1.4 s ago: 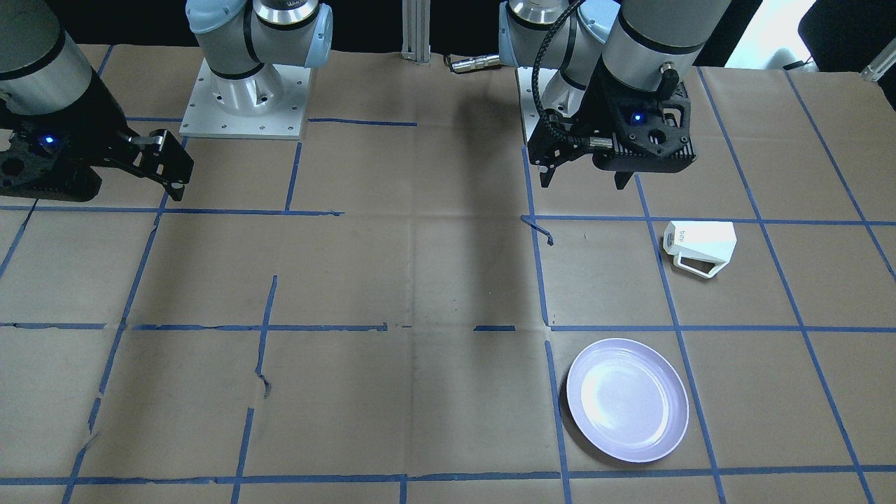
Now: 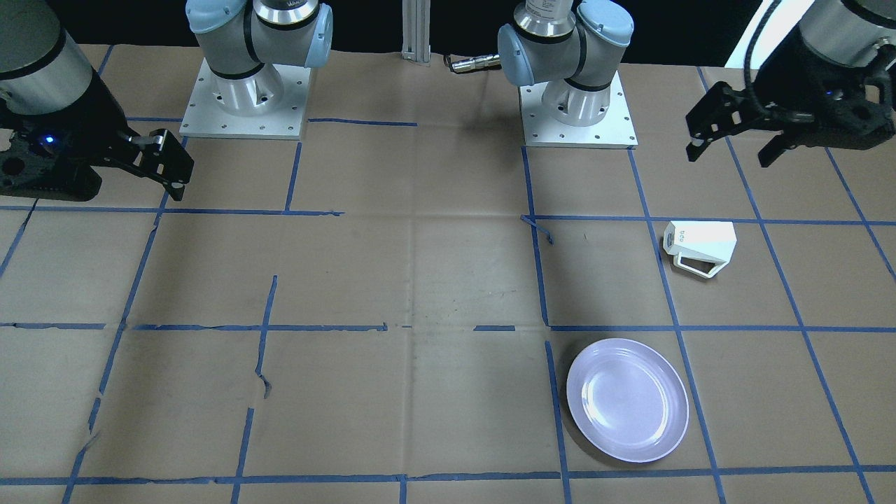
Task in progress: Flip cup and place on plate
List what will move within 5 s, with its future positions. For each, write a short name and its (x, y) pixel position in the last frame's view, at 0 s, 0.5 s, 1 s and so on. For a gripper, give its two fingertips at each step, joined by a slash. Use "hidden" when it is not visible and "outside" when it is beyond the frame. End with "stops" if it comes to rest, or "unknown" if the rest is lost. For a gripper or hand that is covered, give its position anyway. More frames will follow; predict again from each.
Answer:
white faceted cup with handle: (700, 246) (700, 246) (700, 246) (700, 246) (700, 246) (700, 246) (700, 247) (700, 248) (712, 240) (732, 228) (744, 220)
robot's left gripper: (758, 162)/(693, 157) (855, 149)/(798, 139) (858, 166)/(814, 146) (812, 224)/(790, 197) (760, 249)/(758, 218) (735, 255)/(742, 224) (725, 249)/(740, 220) (720, 246)/(735, 221) (721, 238)/(724, 233) (740, 229)/(740, 228) (778, 187)/(779, 186)

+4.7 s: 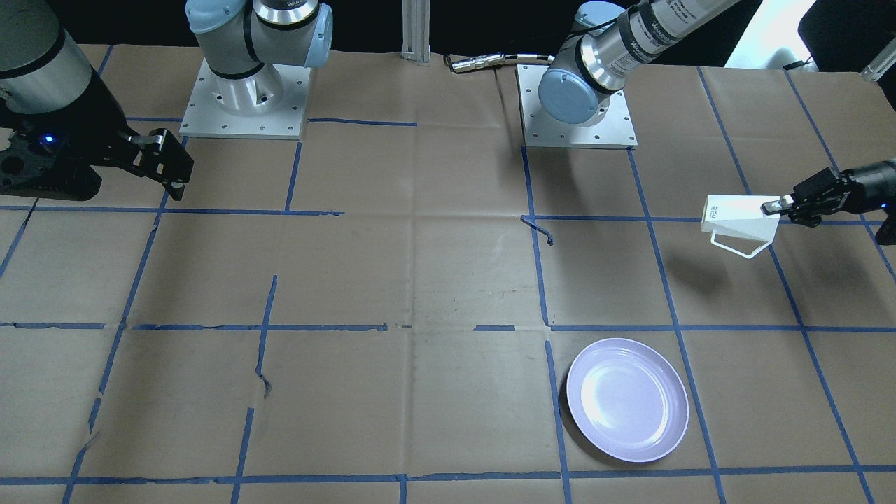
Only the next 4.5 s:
white faceted cup with handle: (741, 223) (747, 218) (754, 213) (738, 265) (708, 313) (675, 358) (644, 402) (642, 398) (637, 392) (634, 389)
robot's left gripper: (761, 211)/(761, 210) (781, 178)/(781, 177) (751, 193)/(749, 193) (711, 246)/(708, 246) (710, 330)/(708, 330) (651, 385)/(648, 384) (620, 394)/(617, 394) (626, 394)/(618, 393) (661, 392)/(609, 386) (678, 318)/(611, 313)

